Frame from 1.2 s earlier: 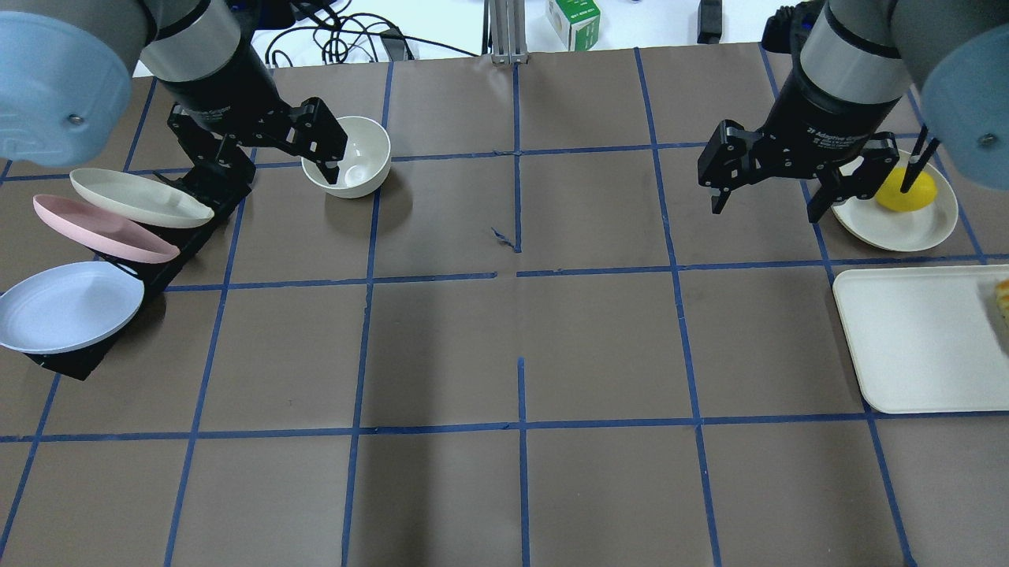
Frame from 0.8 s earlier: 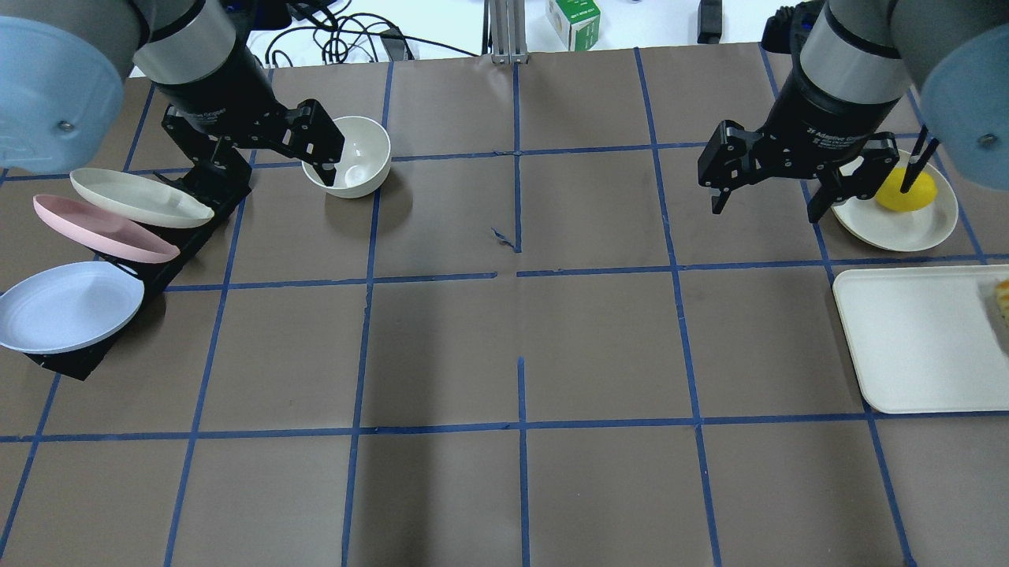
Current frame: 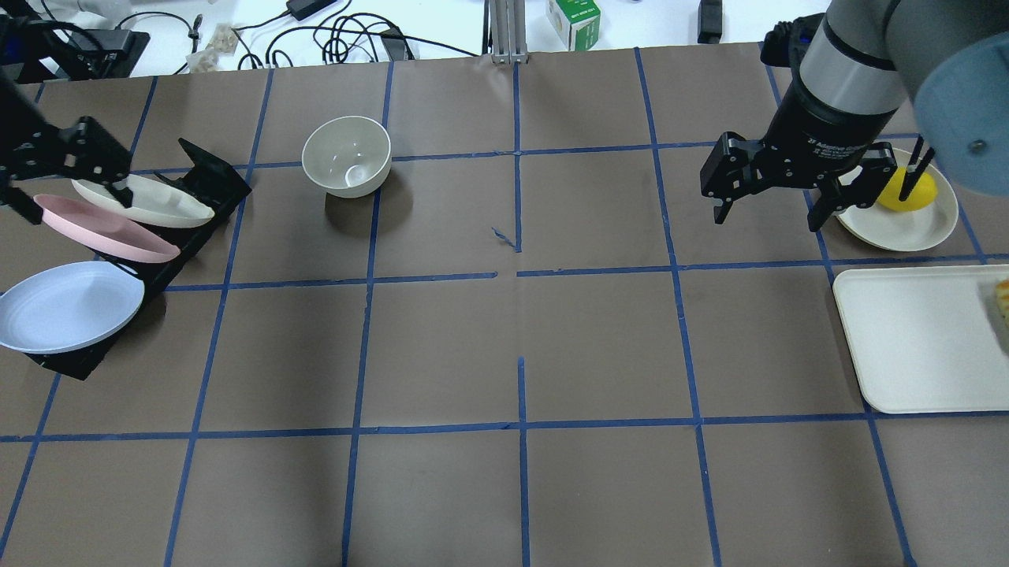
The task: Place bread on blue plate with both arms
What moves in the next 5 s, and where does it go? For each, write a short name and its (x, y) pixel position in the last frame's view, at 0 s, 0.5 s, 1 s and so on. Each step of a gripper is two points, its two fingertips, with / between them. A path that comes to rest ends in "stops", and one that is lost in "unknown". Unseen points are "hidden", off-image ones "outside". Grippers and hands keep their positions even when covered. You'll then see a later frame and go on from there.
blue plate: (68, 307) (68, 307) (68, 307) (68, 307) (68, 307) (68, 307) (63, 306) (49, 305) (19, 304) (45, 296) (194, 269)
ridged yellow bread: (1004, 299) (1004, 299) (1004, 299) (1004, 299) (1004, 299) (1004, 299) hidden hidden hidden (990, 262) (946, 235)
robot's left gripper: (47, 229)/(128, 212) outside outside/(4, 321) outside/(26, 323) outside/(22, 335) (2, 351)/(20, 339) (5, 342)/(5, 342) outside outside outside (115, 277)/(115, 277)
robot's right gripper: (724, 218)/(811, 225) (811, 208)/(899, 220) (936, 235)/outside outside outside outside outside outside outside outside (944, 221)/(951, 221)

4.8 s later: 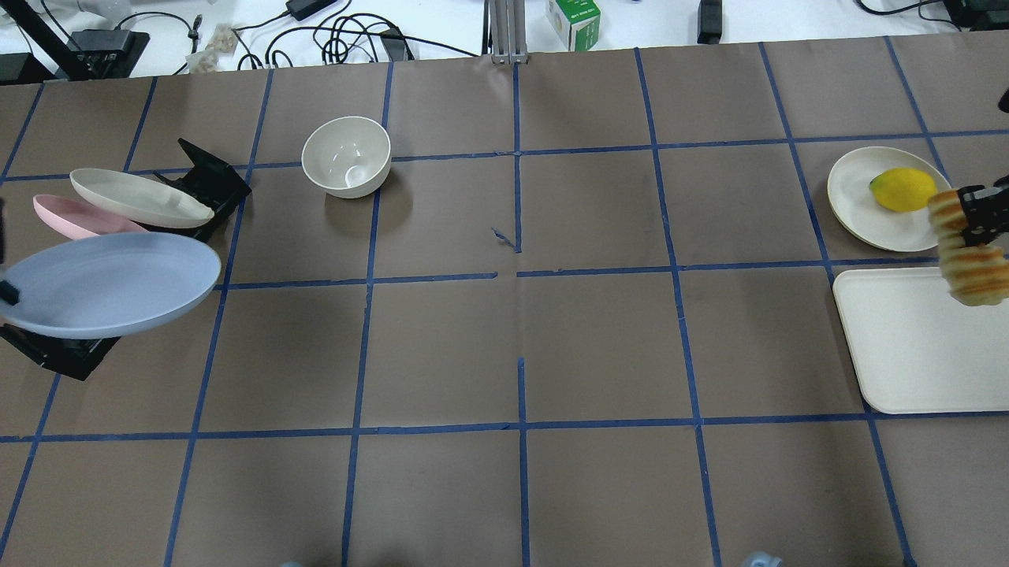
blue plate: (106, 285) (343, 252) (480, 287) (519, 299) stops
ridged yellow bread: (971, 249) (896, 215) (819, 209) (733, 222) (647, 239) (592, 256) (556, 268) (541, 281) (527, 293) (523, 292) (523, 285)
robot's left gripper: (14, 312)/(14, 312) (292, 264)/(292, 264) (423, 296)/(423, 296) (463, 303)/(463, 303) (465, 291)/(475, 289) (413, 274)/(462, 266) (335, 225)/(399, 220) (274, 180)/(348, 181) (258, 208)/(334, 211) (251, 201)/(327, 204) (231, 194)/(308, 195)
robot's right gripper: (978, 236)/(984, 236) (900, 198)/(906, 199) (818, 194)/(825, 195) (732, 206)/(738, 206) (644, 217)/(649, 218) (593, 235)/(598, 235) (547, 252)/(551, 252) (533, 268)/(537, 268) (525, 278)/(529, 279) (511, 277)/(542, 278) (514, 254)/(573, 258)

